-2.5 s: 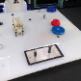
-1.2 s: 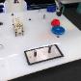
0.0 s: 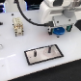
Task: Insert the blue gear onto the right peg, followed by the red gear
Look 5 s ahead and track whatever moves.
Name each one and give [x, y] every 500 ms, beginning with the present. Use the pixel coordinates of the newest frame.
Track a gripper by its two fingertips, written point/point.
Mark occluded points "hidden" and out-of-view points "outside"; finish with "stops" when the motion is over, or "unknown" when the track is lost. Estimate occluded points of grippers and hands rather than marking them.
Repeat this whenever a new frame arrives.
blue gear: [58, 30] [59, 30] [60, 30] [60, 30] [63, 27] [63, 27] [64, 28] [60, 35] [55, 42] [52, 45] [51, 47]
robot gripper: [51, 34]/[68, 31] [52, 33]/[67, 31] [54, 33]/[66, 31] [54, 33]/[66, 30] [56, 29]/[69, 27] [56, 30]/[71, 27] [56, 31]/[72, 28] [51, 39]/[68, 35] [46, 46]/[64, 42] [43, 49]/[60, 46] [43, 51]/[60, 48]

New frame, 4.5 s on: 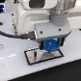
blue gear: [52, 45] [51, 47] [51, 48] [50, 49] [50, 50] [50, 51] stops
robot gripper: [43, 49]/[60, 46] [43, 51]/[60, 48] [43, 52]/[59, 49] [42, 52]/[61, 48] [41, 50]/[63, 46] [40, 47]/[64, 43] [39, 36]/[61, 32] [39, 27]/[59, 24] [46, 23]/[63, 20] [51, 21]/[68, 18] [51, 25]/[67, 22]

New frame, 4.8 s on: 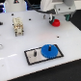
red gear: [56, 23] [56, 23] [56, 23] [59, 20] [61, 17] [60, 15] [60, 17] [62, 21] [62, 29] [59, 37] [57, 43]
robot gripper: [52, 24]/[67, 21] [50, 26]/[66, 23] [52, 26]/[65, 24] [55, 23]/[66, 21] [57, 20]/[66, 19] [55, 19]/[66, 17] [55, 21]/[67, 19] [56, 25]/[69, 23] [55, 34]/[69, 31] [53, 42]/[66, 39] [50, 48]/[64, 45]

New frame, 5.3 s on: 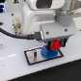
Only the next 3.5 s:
red gear: [56, 45] [56, 43] [54, 43] [53, 42] [52, 43] [51, 46] [51, 49] [51, 50]
robot gripper: [49, 50]/[63, 47] [49, 48]/[63, 46] [48, 48]/[62, 45] [47, 47]/[61, 44] [46, 48]/[59, 45] [45, 51]/[58, 48] [45, 53]/[58, 51] [45, 54]/[58, 51]

